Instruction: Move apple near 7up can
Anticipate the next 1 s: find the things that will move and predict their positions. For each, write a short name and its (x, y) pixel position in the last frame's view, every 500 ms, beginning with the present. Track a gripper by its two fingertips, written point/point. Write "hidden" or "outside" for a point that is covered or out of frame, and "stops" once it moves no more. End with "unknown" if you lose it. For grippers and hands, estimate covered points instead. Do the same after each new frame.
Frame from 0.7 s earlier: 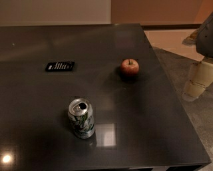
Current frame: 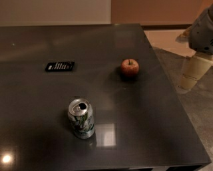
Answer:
robot gripper: (178, 40)/(181, 91) (169, 43)/(174, 87) (171, 56)/(179, 98)

